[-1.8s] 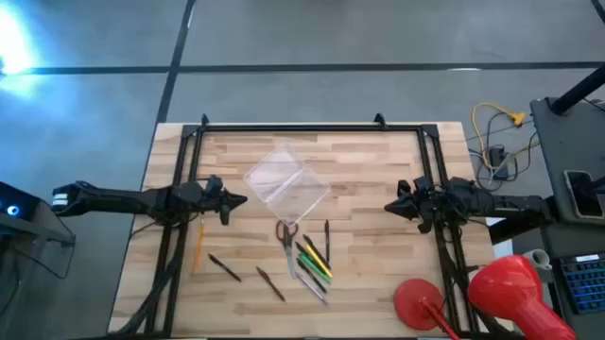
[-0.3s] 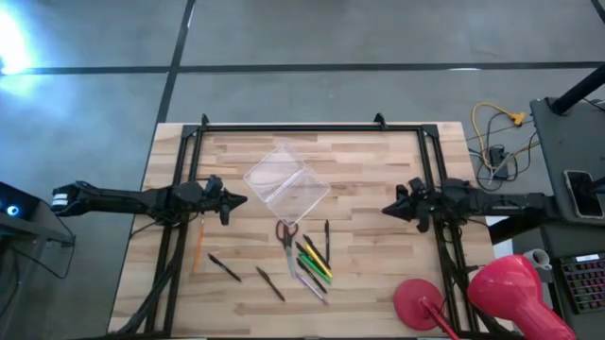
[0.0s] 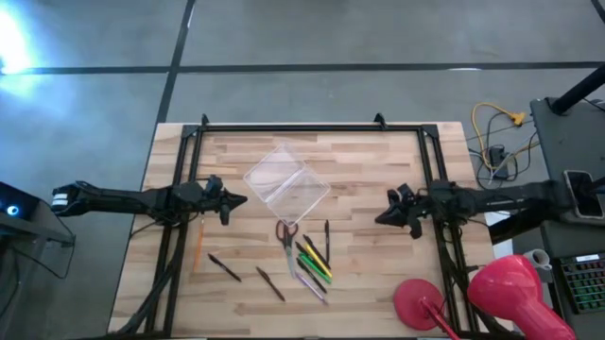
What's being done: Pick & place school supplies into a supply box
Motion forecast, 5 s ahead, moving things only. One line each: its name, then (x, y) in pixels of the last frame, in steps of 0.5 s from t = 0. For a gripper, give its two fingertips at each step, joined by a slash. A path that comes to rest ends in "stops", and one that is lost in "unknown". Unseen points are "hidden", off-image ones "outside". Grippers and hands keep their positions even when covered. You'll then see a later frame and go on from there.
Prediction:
clear plastic supply box: (287, 185) (287, 185) (287, 185) (287, 185) (287, 185) (287, 185) (290, 179) (293, 173) stops
red-handled scissors: (288, 244) (288, 244) (288, 244) (288, 244) (288, 244) (288, 244) (288, 244) (288, 244) (288, 244) (290, 242) (297, 234)
light purple pen: (311, 288) (311, 288) (311, 288) (311, 288) (311, 288) (311, 288) (311, 288) (311, 288) (312, 288) (316, 287) (328, 289)
green pen: (315, 267) (315, 267) (315, 267) (315, 267) (315, 267) (315, 267) (315, 267) (315, 267) (315, 267) (318, 265) (333, 255)
yellow pen: (319, 260) (319, 260) (319, 260) (319, 260) (319, 260) (319, 260) (319, 260) (319, 260) (319, 260) (322, 257) (338, 248)
black pen: (327, 242) (327, 242) (327, 242) (327, 242) (327, 242) (327, 242) (327, 242) (327, 242) (327, 242) (330, 241) (342, 238)
black pen: (317, 252) (317, 252) (317, 252) (317, 252) (317, 252) (317, 252) (317, 252) (317, 252) (317, 252) (321, 250) (339, 241)
black pen: (310, 258) (310, 258) (310, 258) (310, 258) (310, 258) (310, 258) (310, 258) (310, 258) (310, 258) (314, 255) (332, 244)
black pen: (311, 276) (311, 276) (311, 276) (311, 276) (311, 276) (311, 276) (311, 276) (311, 276) (311, 276) (315, 272) (330, 258)
robot's right gripper: (374, 222)/(374, 222) (353, 232)/(353, 232) (325, 244)/(325, 244) (296, 228)/(296, 228) (286, 244)/(290, 241) (275, 236)/(283, 232) (279, 226)/(287, 222) (286, 219)/(294, 214) (283, 232)/(291, 227) (283, 230)/(289, 226) (290, 226)/(293, 221)

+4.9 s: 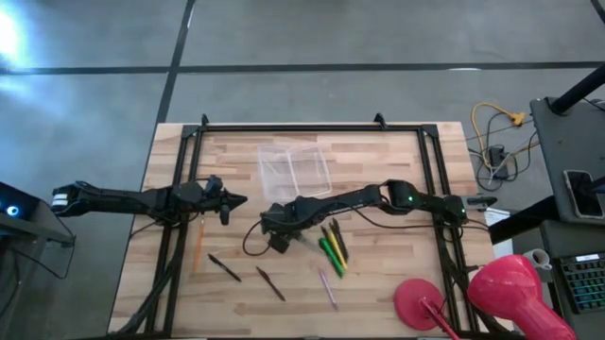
red-handled scissors: (299, 237) (292, 224) (286, 211) (280, 197) (278, 170) (276, 178) (278, 184) stops
green pen: (333, 256) (336, 252) (338, 248) (341, 244) stops
yellow pen: (337, 248) (341, 246) (344, 243) stops
black pen: (341, 238) (345, 236) (349, 234) stops
black pen: (338, 242) (343, 240) (347, 237) stops
black pen: (331, 245) (335, 241) (338, 238) (342, 234) stops
black pen: (330, 259) (332, 254) (335, 250) (337, 246) stops
robot's left gripper: (247, 201)/(247, 201) (247, 201)/(247, 201) (247, 201)/(247, 201) (247, 201)/(247, 201) (247, 201)/(247, 201) (247, 201)/(247, 201) (247, 201)/(247, 201) (247, 201)/(247, 201) (248, 199)/(248, 199) (246, 206)/(246, 206) (231, 233)/(231, 233)
robot's right gripper: (289, 226)/(292, 221) (290, 230)/(291, 228) (273, 232)/(274, 229) (270, 180)/(273, 179) (271, 147)/(273, 147) (265, 168)/(268, 167) (268, 176)/(274, 173) (261, 171)/(269, 167) (251, 165)/(258, 162) stops

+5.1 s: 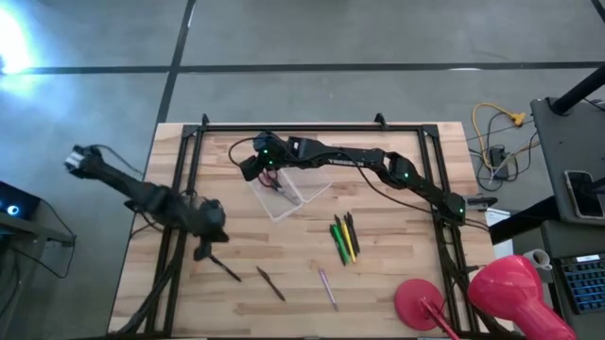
black pen: (224, 267) (224, 267) (224, 267) (227, 265) (239, 243) (255, 210) (257, 204) (258, 204) (265, 197) (274, 191) (274, 193)
robot's left gripper: (229, 241)/(229, 242) (232, 257)/(230, 265) (227, 265)/(224, 272) (226, 264)/(226, 265) (238, 246)/(238, 247) (257, 204)/(257, 205) (258, 204)/(258, 205) (259, 203)/(259, 204) (264, 197)/(264, 198) (273, 190)/(273, 191) (274, 184)/(272, 188)
robot's right gripper: (248, 163)/(254, 160) (247, 163)/(254, 160) (248, 163)/(254, 160) (248, 163)/(254, 160) (248, 163)/(254, 160) (248, 163)/(254, 160) (248, 162)/(254, 159) (252, 160)/(256, 155) (278, 155)/(282, 147) (308, 172)/(313, 165) (319, 190)/(323, 183)

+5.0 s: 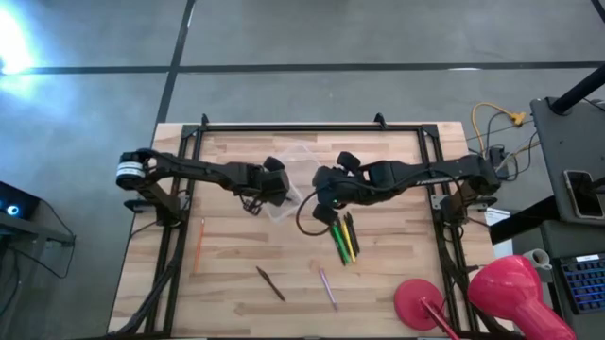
orange pencil: (199, 246) (199, 246) (199, 246) (199, 246) (199, 246) (199, 246) (199, 246) (199, 246) (202, 246) (212, 245) (221, 244)
robot's left gripper: (274, 184)/(272, 188) (276, 184)/(274, 189) (264, 185)/(264, 191) (232, 199)/(236, 201) (226, 210)/(230, 212) (204, 223)/(208, 224) (205, 235)/(210, 235) (201, 236)/(205, 237) (200, 235)/(204, 235) (207, 234)/(210, 234) (225, 235)/(226, 236)
robot's right gripper: (319, 190)/(323, 183) (327, 227)/(326, 220) (361, 211)/(361, 203) stops

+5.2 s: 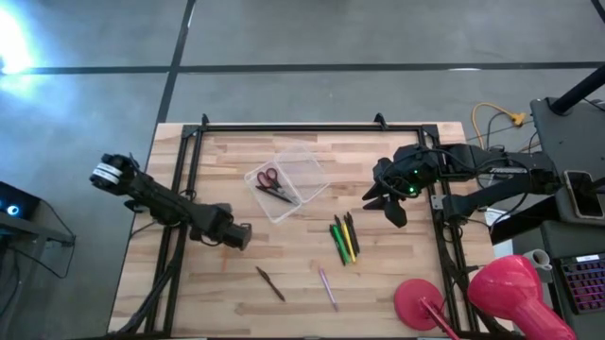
orange pencil: (226, 245) (241, 238) (258, 228) (270, 235) (283, 243) (295, 251) (295, 251) (295, 251) (295, 251) (295, 253) (297, 259)
robot's left gripper: (231, 235)/(232, 235) (248, 233)/(248, 233) (265, 217)/(265, 217) (269, 180)/(269, 180) (285, 214)/(285, 214) (284, 252)/(284, 252) (288, 278)/(288, 278) (287, 282)/(287, 282) (286, 277)/(286, 277) (290, 277)/(290, 277) (291, 279)/(291, 279)

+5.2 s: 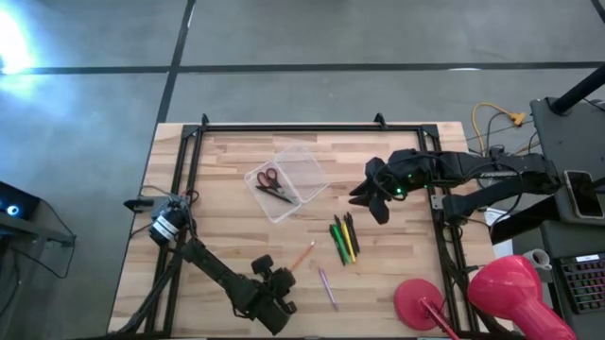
robot's left gripper: (290, 278)/(290, 278) (289, 292)/(289, 292) (293, 286)/(293, 286) (281, 288)/(281, 288) (278, 287)/(278, 287) (277, 287)/(277, 287) (276, 285)/(276, 285) (279, 284)/(279, 284) stops
robot's right gripper: (349, 202)/(350, 196) (343, 186)/(346, 181) (344, 182)/(346, 178) (344, 181)/(346, 177) (344, 181)/(347, 177) (336, 210)/(336, 205) (329, 243)/(324, 237) (318, 252)/(311, 244) stops

